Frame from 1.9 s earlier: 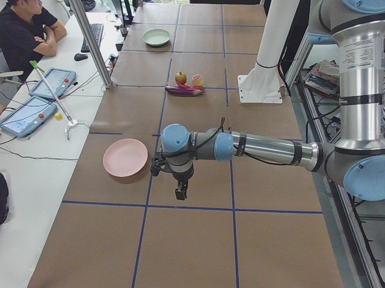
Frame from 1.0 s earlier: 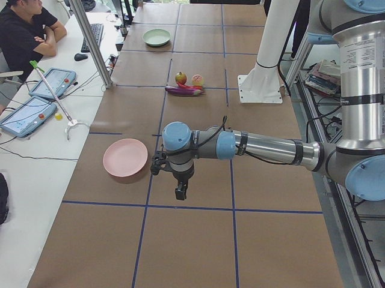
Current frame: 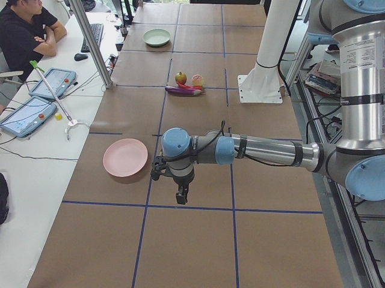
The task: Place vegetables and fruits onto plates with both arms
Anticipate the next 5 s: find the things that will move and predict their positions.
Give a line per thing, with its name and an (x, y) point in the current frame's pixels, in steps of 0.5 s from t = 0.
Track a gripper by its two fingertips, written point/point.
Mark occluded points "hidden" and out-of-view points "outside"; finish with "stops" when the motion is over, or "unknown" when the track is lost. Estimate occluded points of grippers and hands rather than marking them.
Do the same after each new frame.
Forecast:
red-green pomegranate: (180, 78) (180, 78) (180, 78) (180, 78) (180, 78) (180, 78) (180, 78) (180, 78) (180, 78) (179, 76) (170, 60)
robot's right gripper: (198, 5)/(196, 1) (192, 13)/(191, 9) (183, 25)/(183, 22) (181, 49)/(181, 44) (176, 64)/(177, 58) (176, 73)/(177, 66) (178, 78)/(179, 71) (179, 81)/(180, 74) (181, 84)/(182, 76) (180, 82)/(181, 75) (178, 68)/(179, 61)

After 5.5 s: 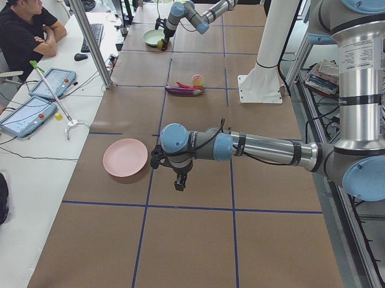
red-green pomegranate: (162, 45) (160, 40) (159, 35) (158, 31) stops
purple eggplant: (183, 91) (183, 91) (183, 91) (183, 91) (183, 91) (183, 91) (175, 90) (150, 101) (136, 124) (126, 150) (121, 163)
robot's left gripper: (183, 186)/(188, 166) (176, 148)/(181, 131) (181, 109)/(184, 96) (187, 99)/(189, 87) (187, 96)/(189, 87) (186, 97)/(187, 89) (179, 95)/(180, 91) (154, 104)/(154, 100) (133, 138)/(133, 134) (126, 160)/(127, 156) (124, 161)/(126, 149)
robot's right gripper: (163, 51)/(165, 44) (156, 34)/(158, 26) (159, 31)/(160, 23) (159, 32)/(159, 22) (158, 32)/(159, 23) (158, 31)/(159, 23) (158, 31)/(159, 23) (168, 34)/(170, 30) (186, 53)/(189, 49) (195, 63)/(198, 58) (198, 72)/(201, 66)

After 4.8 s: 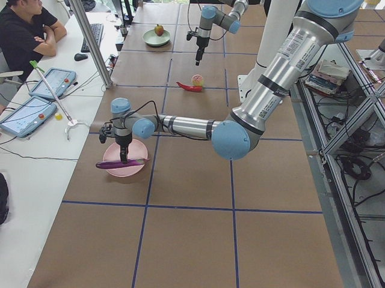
yellow-pink peach: (197, 80) (197, 80) (197, 80) (198, 80) (198, 80) (193, 74) (178, 58) (163, 42) (154, 34) (150, 35) (147, 36)
robot's left gripper: (125, 163)/(127, 153) (123, 159)/(125, 146) (122, 156)/(124, 143) (122, 154)/(124, 141) (122, 151)/(125, 138) (126, 144)/(127, 131) (153, 116)/(153, 103) (175, 96)/(176, 85) (187, 94)/(190, 83) (192, 93)/(195, 84) (193, 93)/(195, 86)
robot's right gripper: (197, 67)/(200, 62) (197, 77)/(201, 71) (195, 82)/(200, 75) (194, 83)/(199, 76) (194, 85)/(200, 78) (193, 79)/(197, 74) (174, 54)/(177, 49) (157, 41)/(160, 35) (153, 38)/(156, 31) stops

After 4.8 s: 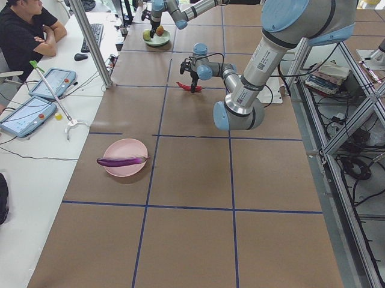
red chili pepper: (189, 88) (182, 86) (166, 100) (142, 126) (125, 146) (126, 148) (126, 149) stops
robot's left gripper: (193, 93)/(195, 85) (191, 91)/(192, 88) (167, 98)/(168, 94) (139, 130)/(140, 126) (131, 150)/(131, 146) (133, 151)/(134, 138) (144, 150)/(146, 135) (151, 170)/(158, 152) (152, 195)/(161, 175) (176, 204)/(180, 182) (189, 206)/(191, 184)
robot's right gripper: (153, 39)/(157, 30) (153, 39)/(156, 30) (152, 33)/(156, 26) (159, 24)/(162, 19) (160, 24)/(164, 19) (164, 23)/(167, 18) (173, 11)/(175, 6) outside (200, 1)/outside (202, 3)/outside (202, 3)/outside

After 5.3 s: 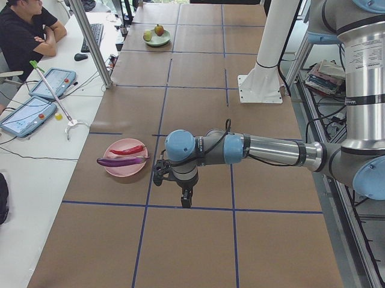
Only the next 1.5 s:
robot's left gripper: (189, 204)/(191, 182) (192, 204)/(195, 183) (197, 207)/(199, 185) (197, 205)/(199, 183)

